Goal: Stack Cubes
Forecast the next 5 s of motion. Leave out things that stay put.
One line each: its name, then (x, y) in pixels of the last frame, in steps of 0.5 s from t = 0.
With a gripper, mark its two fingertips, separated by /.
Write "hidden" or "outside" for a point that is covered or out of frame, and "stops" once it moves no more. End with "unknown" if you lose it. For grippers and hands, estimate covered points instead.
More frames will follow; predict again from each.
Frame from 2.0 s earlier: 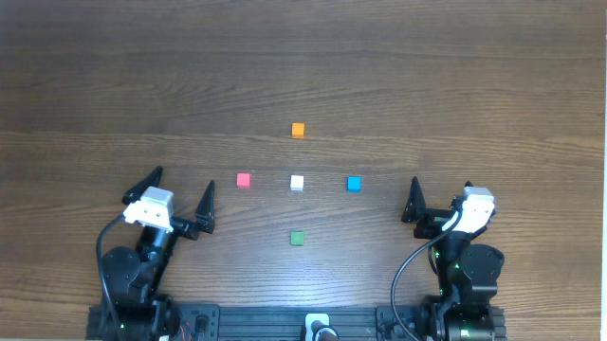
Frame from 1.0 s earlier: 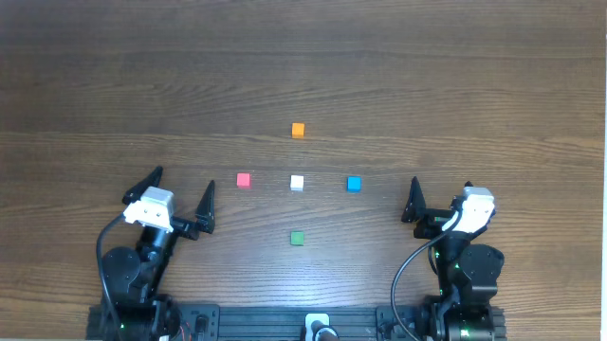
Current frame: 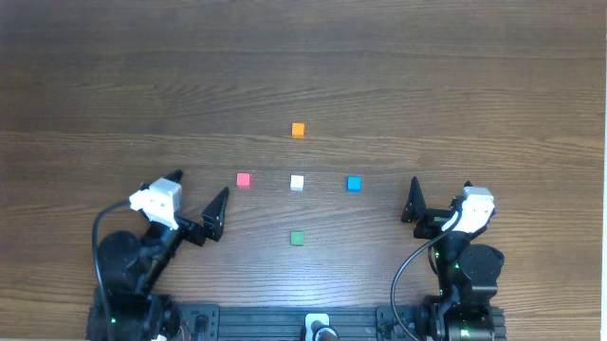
robot's left gripper: (184, 174)/(226, 189) (214, 172)/(254, 178) (221, 192)/(261, 187) (221, 184)/(261, 180) (231, 180)/(267, 183) (232, 183)/(258, 185) (233, 181)/(255, 183) (237, 181)/(251, 182) (240, 181)/(248, 182) (262, 167)/(270, 167) (286, 167)/(295, 166)

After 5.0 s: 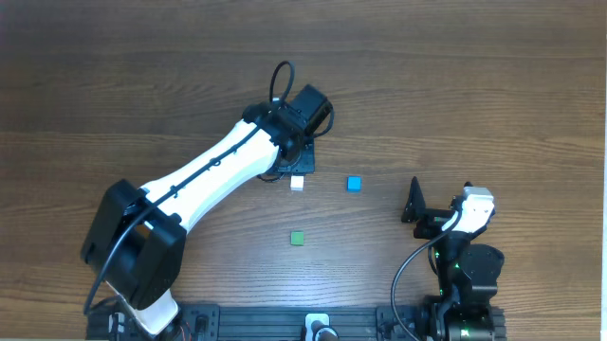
robot's left gripper: (286, 167)/(295, 166) (292, 177)/(301, 177) (291, 182)/(299, 182) (292, 180)/(301, 180) (294, 179)/(302, 179) (293, 180)/(302, 180) (290, 180)/(305, 180) (283, 167)/(327, 166) (275, 125)/(317, 118) (279, 129)/(317, 129) (284, 130)/(316, 132)

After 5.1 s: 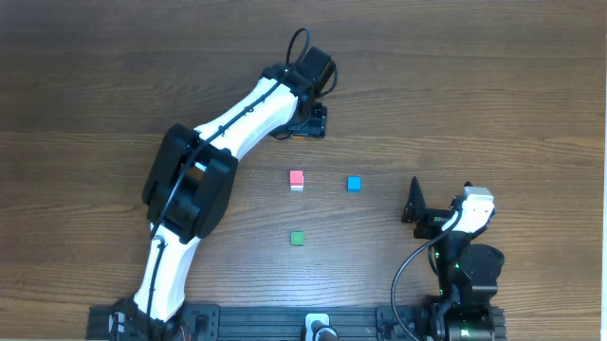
robot's left gripper: (285, 130)/(315, 132) (291, 133)/(307, 134) (295, 133)/(303, 134) (293, 136)/(302, 136) (305, 145)/(315, 145) (296, 173)/(306, 172) (295, 172)/(305, 171) (294, 176)/(303, 175) stops

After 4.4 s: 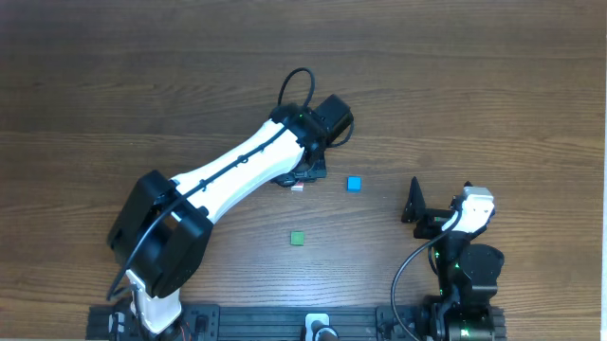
robot's left gripper: (291, 176)/(300, 175) (292, 176)/(301, 175) (293, 176)/(302, 175) (293, 176)/(302, 175) (291, 176)/(304, 175) (289, 175)/(309, 173) (271, 160)/(314, 151) (181, 92)/(223, 66) (120, 136)/(170, 123) (145, 166)/(193, 169) (146, 168)/(194, 174)

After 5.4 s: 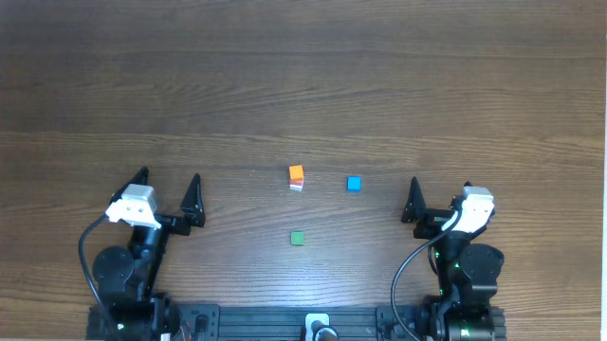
robot's right gripper: (416, 181)/(463, 184) (416, 181)/(463, 184) (417, 178)/(465, 182) (435, 197)/(487, 205) (423, 180)/(473, 195) (353, 189)/(400, 199) (304, 216)/(352, 219) (278, 229)/(326, 231) (275, 228)/(320, 232) (272, 234)/(317, 236) (273, 235)/(317, 238)

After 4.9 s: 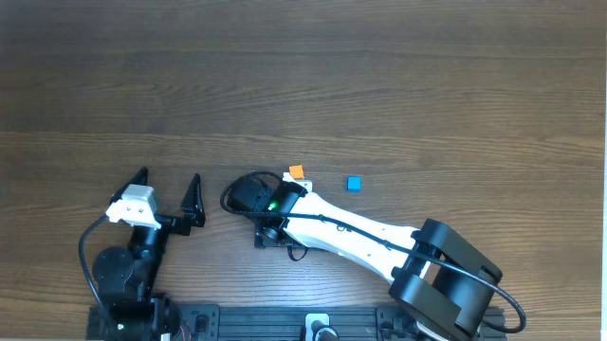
robot's right gripper: (273, 236)/(317, 238) (276, 237)/(320, 242) (277, 238)/(320, 243) (282, 239)/(313, 243) (285, 240)/(309, 242) (287, 239)/(306, 241) (289, 239)/(303, 240) (293, 239)/(299, 239) (294, 239)/(299, 239) (302, 236)/(307, 237) (291, 199)/(297, 199)

